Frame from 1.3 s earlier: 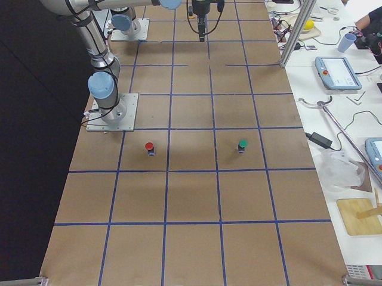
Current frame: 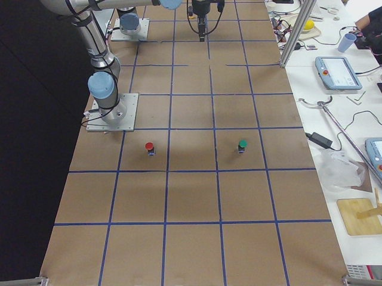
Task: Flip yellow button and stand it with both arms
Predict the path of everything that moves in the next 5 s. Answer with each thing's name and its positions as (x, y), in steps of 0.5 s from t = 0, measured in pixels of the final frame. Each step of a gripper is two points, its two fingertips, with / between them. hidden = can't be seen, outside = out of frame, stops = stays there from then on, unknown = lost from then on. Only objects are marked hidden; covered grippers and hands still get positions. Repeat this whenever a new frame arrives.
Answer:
robot's left gripper: outside outside (195, 2)/(190, 8) (196, 7)/(190, 12) (195, 9)/(190, 13) (192, 11)/(191, 12) (195, 10)/(193, 11) (193, 13)/(192, 13) (195, 8)/(195, 4) (198, 4)/outside outside
robot's right gripper: (202, 29)/(202, 41) (202, 29)/(202, 42) (202, 29)/(202, 42) (202, 29)/(202, 42) (204, 30)/(204, 42) (204, 29)/(204, 42) (203, 29)/(203, 42) (203, 30)/(198, 46) (200, 24)/(190, 41) (193, 5)/(180, 21) outside/(182, 7)

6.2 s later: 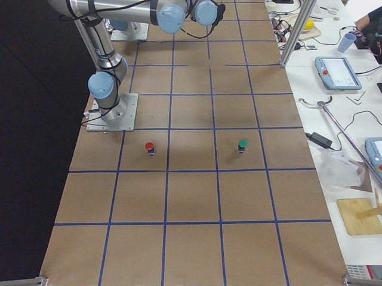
yellow push button: hidden hidden hidden hidden hidden hidden hidden (194, 72) (197, 91) (203, 119) (208, 147)
robot's left gripper: outside outside outside outside outside outside (196, 2)/outside (196, 8)/outside (202, 10)/(203, 4) (204, 5)/(205, 5) outside
robot's right gripper: outside/(195, 10) outside/(194, 7) outside/(197, 6) outside/(199, 1) outside/(199, 0) outside/(200, 2) (204, 16)/(201, 24) (200, 58)/(198, 65) (201, 95)/(198, 102) (207, 131)/(202, 136) (210, 153)/(204, 157)

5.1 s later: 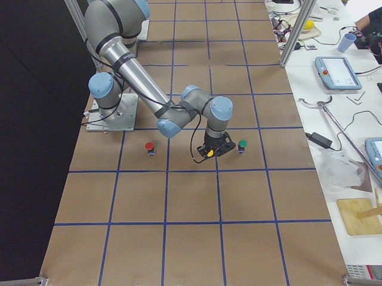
yellow push button: (209, 154) (204, 152) (198, 149) (193, 147) stops
robot's right gripper: (211, 155)/(205, 158) (204, 147)/(196, 148) (197, 145)/(189, 146) (197, 149)/(189, 150) (196, 151)/(187, 152) (203, 147)/(185, 149) (213, 122)/(194, 126) (217, 81)/(202, 91) (210, 48)/(207, 62) (200, 30)/(202, 43) (203, 32)/(205, 44)

